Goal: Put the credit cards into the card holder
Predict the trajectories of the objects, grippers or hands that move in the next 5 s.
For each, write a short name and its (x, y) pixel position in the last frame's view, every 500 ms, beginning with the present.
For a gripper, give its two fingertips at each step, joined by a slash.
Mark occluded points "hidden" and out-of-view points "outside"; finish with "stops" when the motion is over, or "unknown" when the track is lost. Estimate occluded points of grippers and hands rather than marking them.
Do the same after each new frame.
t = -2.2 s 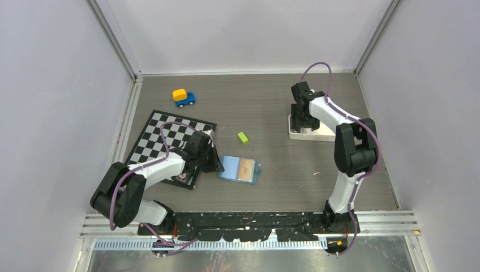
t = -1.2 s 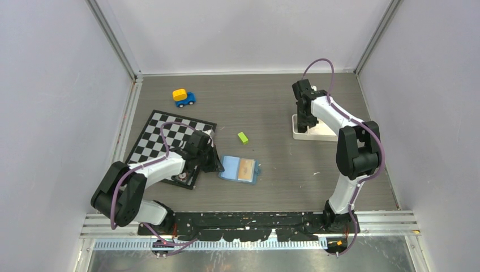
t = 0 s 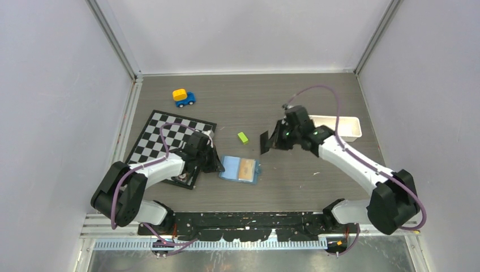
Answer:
dark credit card: (264, 142) (245, 162) (245, 166) (244, 168) (244, 168) (244, 170) (243, 169) (240, 167) (239, 167) stops
robot's right gripper: (268, 144)/(268, 144) (248, 165)/(248, 165) (247, 169)/(247, 169) (247, 171)/(247, 171) (247, 172)/(247, 172) (246, 173)/(246, 173) (246, 172)/(246, 172) (244, 171)/(244, 171) (241, 171)/(242, 171) (238, 170)/(244, 173) (235, 171)/(241, 173)

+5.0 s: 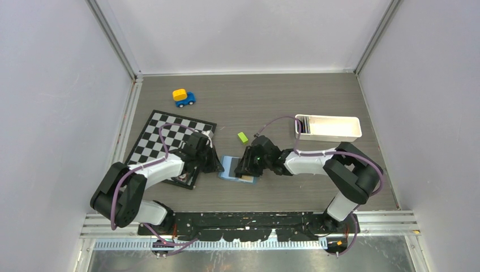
robot's left gripper: (222, 169)/(223, 169) (222, 170)/(223, 170) (222, 168)/(223, 168) (222, 167)/(223, 167) (226, 167)/(226, 167) (231, 165)/(231, 164) (233, 164)/(234, 164) stops
robot's right gripper: (235, 171)/(241, 173) (230, 171)/(237, 173) (235, 171)/(247, 171) (248, 170)/(261, 170) (252, 173)/(258, 173) stops

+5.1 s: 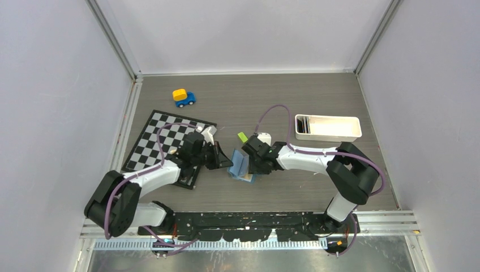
robot's right gripper: (251, 172)/(257, 172) (265, 158)/(279, 159) (304, 129)/(319, 133) (304, 128)/(315, 129) (303, 127)/(308, 127) (301, 127)/(304, 127) (300, 128)/(303, 128) (299, 128)/(302, 128) (302, 127)/(304, 127) (303, 127)/(303, 127) (304, 115)/(304, 115)

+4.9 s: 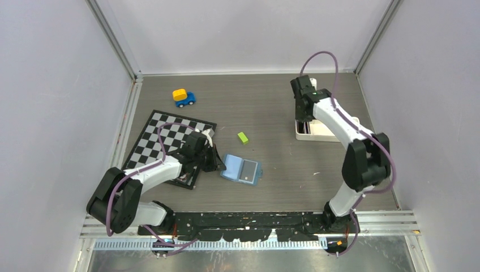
dark credit card: (305, 124) (274, 143) (258, 156) (246, 167) (244, 168) (242, 168) (241, 168) (239, 168) (239, 169) (237, 168) (235, 168)
robot's right gripper: (304, 120)/(304, 120) (282, 133)/(282, 133) (251, 166)/(251, 166) (250, 168)/(250, 168) (249, 169)/(249, 169) (246, 169)/(246, 169) (244, 169)/(245, 170) (239, 169)/(244, 171) (240, 171)/(248, 173) (234, 173)/(242, 174) (233, 173)/(241, 173)

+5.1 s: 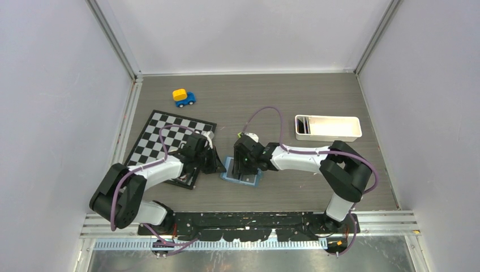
blue card holder: (241, 171) (241, 171) (242, 171) (244, 171) (246, 171) (247, 171) (244, 171) (248, 174) (252, 174) stops
dark credit card: (249, 174) (248, 173) (249, 173) (250, 174) (251, 174) (251, 174) (251, 174) (254, 177) (256, 177) (258, 178) (262, 178)
dark credit card: (235, 168) (235, 168) (236, 168) (238, 168) (242, 168) (243, 168) (238, 168) (242, 170) (248, 171) (253, 171) (258, 174)
robot's left gripper: (225, 170)/(226, 170) (225, 168)/(226, 167) (227, 168)/(227, 168) (229, 168)/(230, 167) (233, 167)/(234, 167) (233, 167)/(234, 167) (229, 167)/(229, 167) (232, 170)/(232, 169) (240, 170)/(241, 170) stops
robot's right gripper: (233, 173)/(242, 173) (244, 166)/(257, 166) (254, 170)/(262, 170) (257, 174)/(259, 174) (256, 174)/(257, 174) (256, 174)/(257, 174) (255, 174)/(260, 174) (255, 173)/(264, 173) (258, 175)/(265, 175) (259, 174)/(265, 175) (270, 170)/(277, 171)

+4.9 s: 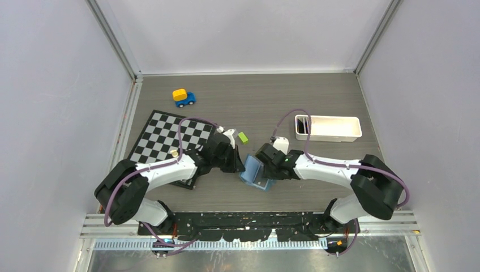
blue card holder: (257, 174) (255, 174) (248, 170) stops
robot's left gripper: (244, 169)/(245, 169) (239, 170)/(240, 170) (232, 167)/(233, 167) stops
robot's right gripper: (265, 174)/(272, 175) (275, 165)/(286, 167) (296, 134)/(305, 136) (302, 127)/(306, 127) (303, 128)/(306, 129) (303, 128)/(305, 128) (305, 128)/(306, 128) (308, 127)/(310, 127) (306, 127)/(313, 127) stops

